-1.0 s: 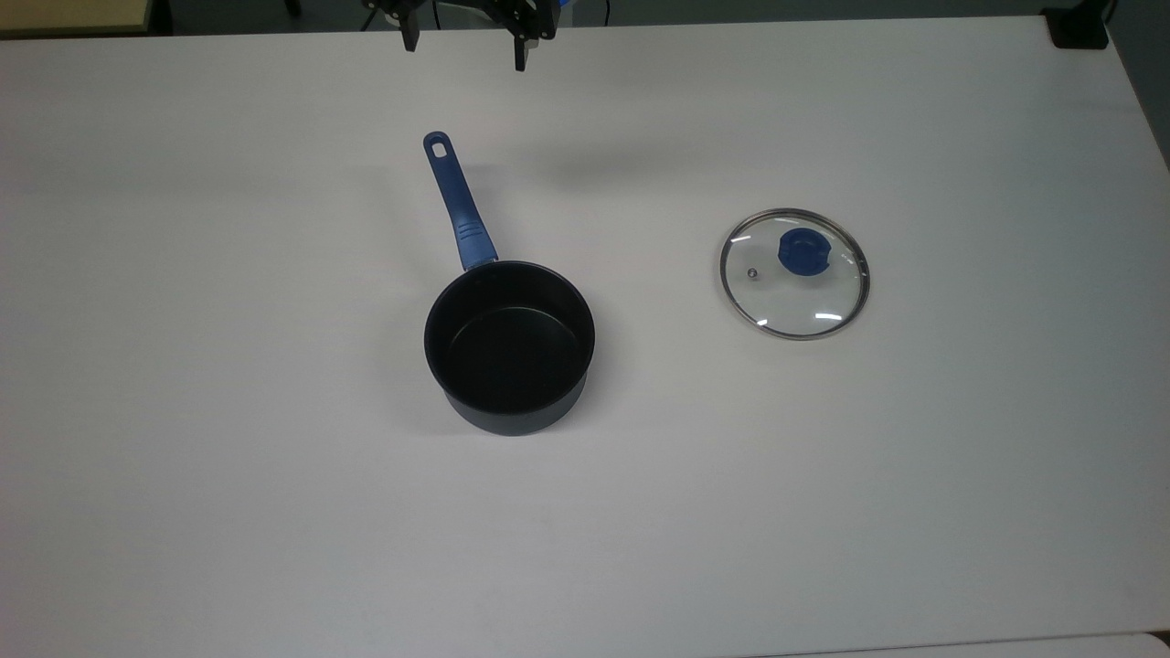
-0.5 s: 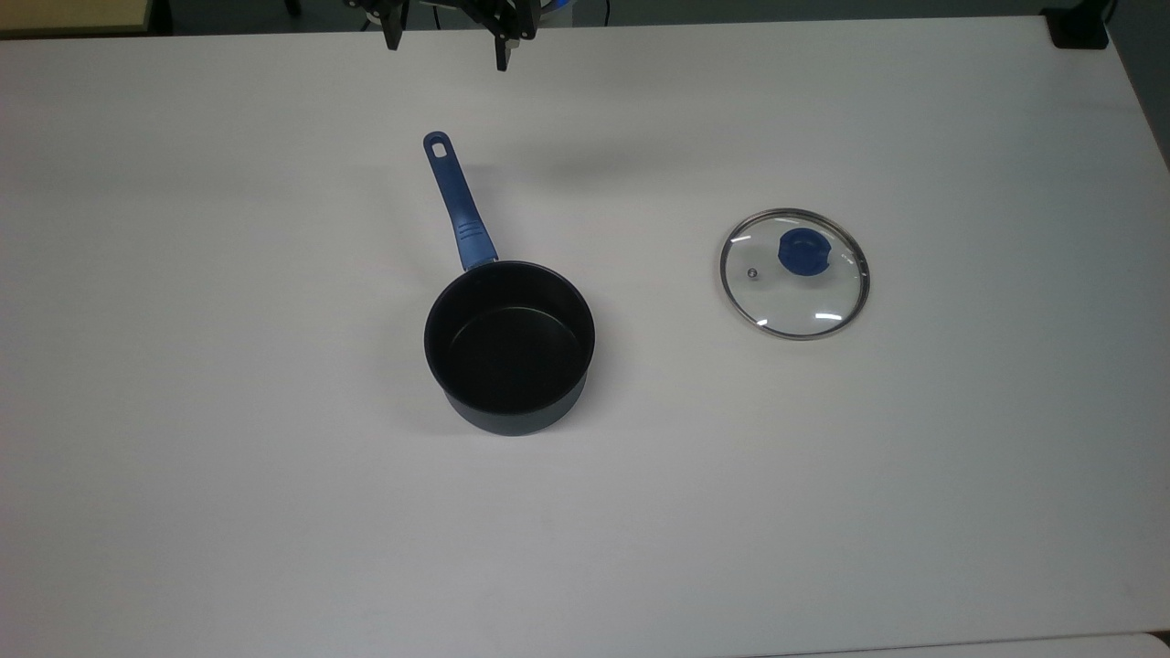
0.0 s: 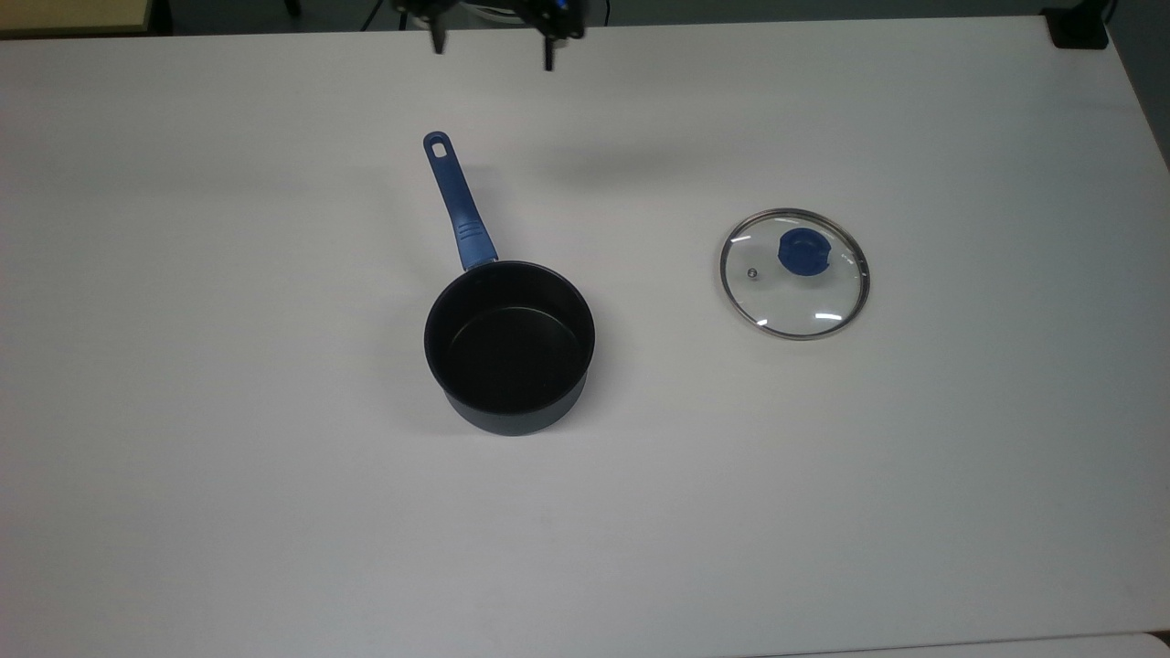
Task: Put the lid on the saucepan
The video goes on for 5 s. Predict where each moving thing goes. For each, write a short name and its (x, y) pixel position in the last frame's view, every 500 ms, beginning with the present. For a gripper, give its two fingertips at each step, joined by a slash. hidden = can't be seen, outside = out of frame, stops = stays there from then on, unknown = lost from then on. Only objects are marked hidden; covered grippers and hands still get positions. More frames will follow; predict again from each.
glass lid with blue knob: (795, 272) (795, 272) (795, 272) (795, 272) (795, 272) (795, 272) (795, 272) (795, 261) (773, 215) (662, 240) (504, 301)
robot gripper: (439, 51)/(548, 69) (608, 103)/(712, 116) (731, 190)/(825, 202) (745, 229)/(830, 246) (758, 243)/(841, 260) (768, 254)/(840, 268) (771, 259)/(828, 272) (771, 244)/(830, 258) (746, 193)/(809, 210) (632, 212)/(694, 235) (470, 270)/(529, 293)

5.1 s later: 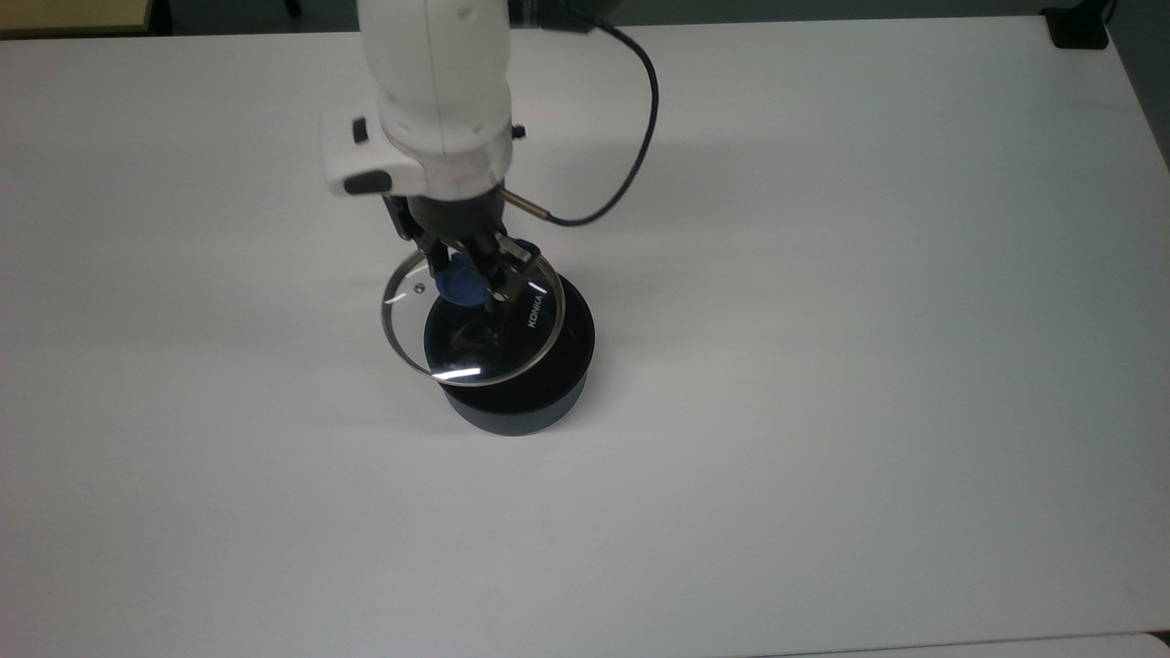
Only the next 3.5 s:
glass lid with blue knob: (473, 313) (515, 329) (517, 333) (513, 336) stops
robot gripper: (439, 281)/(497, 303) (480, 300)/(542, 322) (483, 309)/(543, 331) (478, 313)/(537, 334) (469, 312)/(537, 336) (471, 287)/(560, 321) (478, 199)/(575, 230) (451, 64)/(557, 92)

